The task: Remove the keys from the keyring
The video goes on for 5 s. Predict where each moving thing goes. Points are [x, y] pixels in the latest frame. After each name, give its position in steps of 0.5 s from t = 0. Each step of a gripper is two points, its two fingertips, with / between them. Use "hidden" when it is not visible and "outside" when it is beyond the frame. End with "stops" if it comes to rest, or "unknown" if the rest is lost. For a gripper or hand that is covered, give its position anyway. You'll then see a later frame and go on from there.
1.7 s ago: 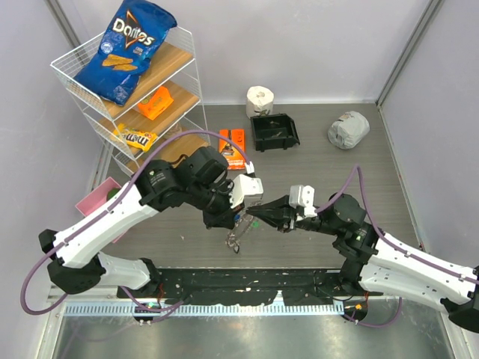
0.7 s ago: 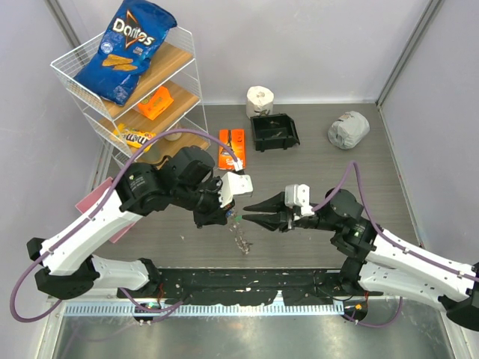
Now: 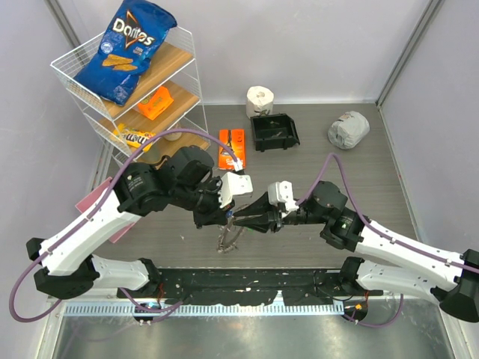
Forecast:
large metal keyring with keys: [233, 229] [237, 231] [243, 234] [247, 232] [243, 231] [238, 232] [234, 230] [234, 229] [234, 230] [236, 228] [227, 221]
robot's left gripper: [227, 221]/[227, 222] [227, 221]/[227, 222] [229, 223]/[229, 223] [232, 224]/[232, 224] [234, 222]/[234, 223] [233, 218]/[233, 219] [230, 213]/[230, 213] [233, 217]/[233, 217] [236, 214]/[236, 214] [230, 206]/[230, 207] [228, 205]/[228, 206]
robot's right gripper: [234, 221]/[233, 214] [237, 218]/[237, 217] [244, 215]/[244, 214] [245, 213]/[245, 212] [244, 217]/[244, 216] [242, 219]/[242, 218] [239, 218]/[239, 217] [240, 216]/[240, 216] [237, 216]/[237, 215] stops

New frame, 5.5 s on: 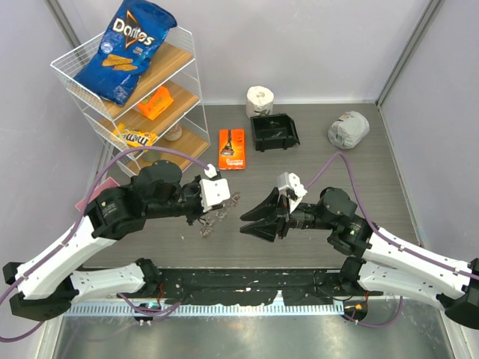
large metal keyring with keys: [219, 215] [222, 219] [227, 228] [223, 227] [224, 225] [231, 228] [237, 231] [235, 230] [230, 228] [225, 228] [225, 231]
robot's left gripper: [223, 204]/[223, 205] [224, 207]/[224, 208] [224, 208]/[224, 209] [224, 209]/[224, 210] [223, 210]/[223, 210] [224, 214]/[224, 215] [230, 217]/[230, 218] [231, 215]/[231, 216] [231, 213]/[231, 214] [227, 210]/[227, 211] [223, 211]/[224, 211]
robot's right gripper: [241, 228]/[241, 217] [236, 220]/[237, 206] [227, 218]/[228, 204] [224, 212]/[225, 208] [230, 211]/[230, 210] [235, 212]/[235, 211] [239, 211]/[239, 211] [236, 216]/[236, 215] [234, 219]/[234, 218] [231, 220]/[231, 219] [227, 220]/[227, 219]

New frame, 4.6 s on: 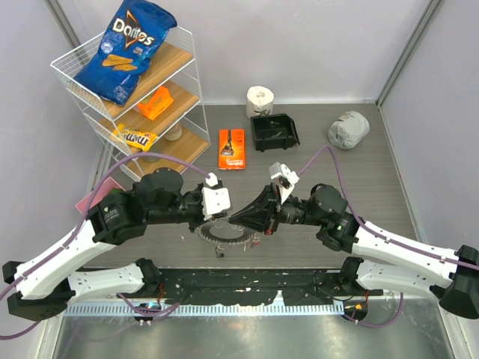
robot's left gripper: [226, 210]/[226, 211] [222, 211]/[222, 212] [222, 209]/[222, 210] [224, 212]/[224, 213] [226, 214]/[227, 214] [228, 216]/[228, 217] [227, 215]/[227, 215] [228, 216]/[228, 217] [231, 219]/[231, 219] [232, 216]/[232, 217] [229, 214]/[230, 215]
robot's right gripper: [230, 219]/[230, 219] [225, 220]/[225, 220] [233, 230]/[232, 216] [239, 231]/[238, 220] [231, 227]/[231, 219] [227, 223]/[228, 213] [228, 216]/[228, 213] [234, 214]/[234, 213] [236, 213]/[236, 212] [234, 218]/[234, 218] [231, 220]/[231, 219]

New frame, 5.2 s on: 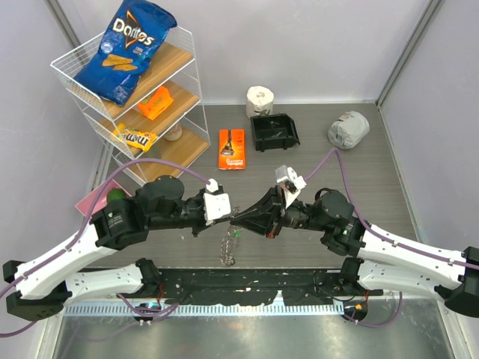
robot's left gripper: [229, 214]/[229, 215] [227, 212]/[227, 213] [226, 210]/[226, 211] [225, 208]/[225, 209] [226, 211]/[226, 212] [230, 214]/[230, 214] [236, 217]/[236, 217] [239, 218]/[239, 218] [240, 215]/[240, 215] [237, 207]/[237, 208] [239, 201]/[239, 201]

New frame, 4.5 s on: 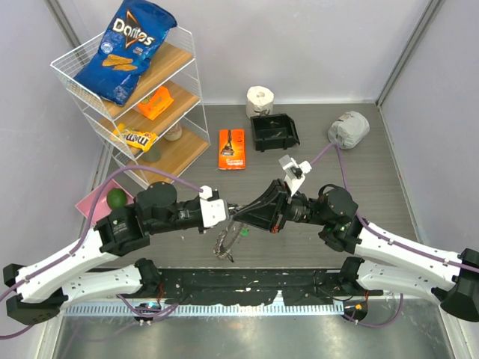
large metal keyring with keys: [230, 232] [230, 230] [231, 229] [231, 220] [230, 208] [230, 212] [230, 224] [230, 229] [231, 229] [231, 230] [224, 233]
robot's left gripper: [237, 207]/[237, 208] [239, 200]/[239, 201] [237, 198]/[238, 199] [236, 197]/[236, 198] [232, 192]/[232, 193] [231, 196]/[231, 197] [232, 206]/[232, 206] [233, 210]/[234, 210] [233, 211]/[233, 211] [233, 212]/[233, 213] [229, 212]/[229, 213]
robot's right gripper: [233, 217]/[233, 216] [234, 213]/[234, 212] [235, 213]/[235, 212] [237, 215]/[236, 209] [244, 228]/[244, 216] [249, 222]/[250, 208] [234, 225]/[236, 211] [232, 222]/[233, 209] [236, 217]/[236, 215] [239, 222]/[241, 208] [242, 220]/[246, 202]

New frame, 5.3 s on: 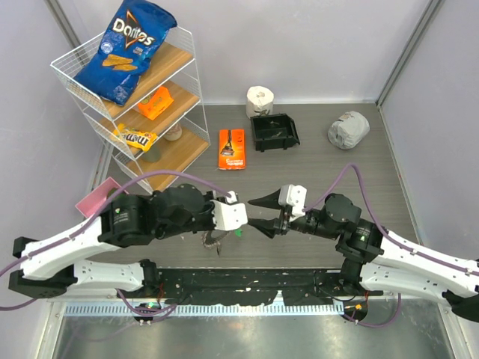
large metal keyring with keys: [218, 233] [219, 226] hidden hidden hidden hidden [221, 226] [223, 227] [228, 228] [234, 229] [238, 230]
robot's left gripper: [221, 206]/[221, 207] [208, 194]/[208, 194] [205, 195]/[205, 195] [206, 196]/[206, 197] [210, 201]/[210, 201] [211, 201]/[211, 202] [210, 201]/[210, 202] [210, 201]/[210, 202] [211, 201]/[211, 202] [215, 205]/[215, 206] [218, 207]/[218, 208]
robot's right gripper: [244, 218]/[249, 201] [245, 202]/[249, 188] [231, 190]/[233, 180] [233, 210]/[232, 198] [223, 210]/[222, 199] [219, 210]/[219, 209] [220, 211]/[219, 210] [222, 210]/[222, 209] [224, 211]/[224, 211] [233, 213]/[233, 212] [234, 213]/[234, 212]

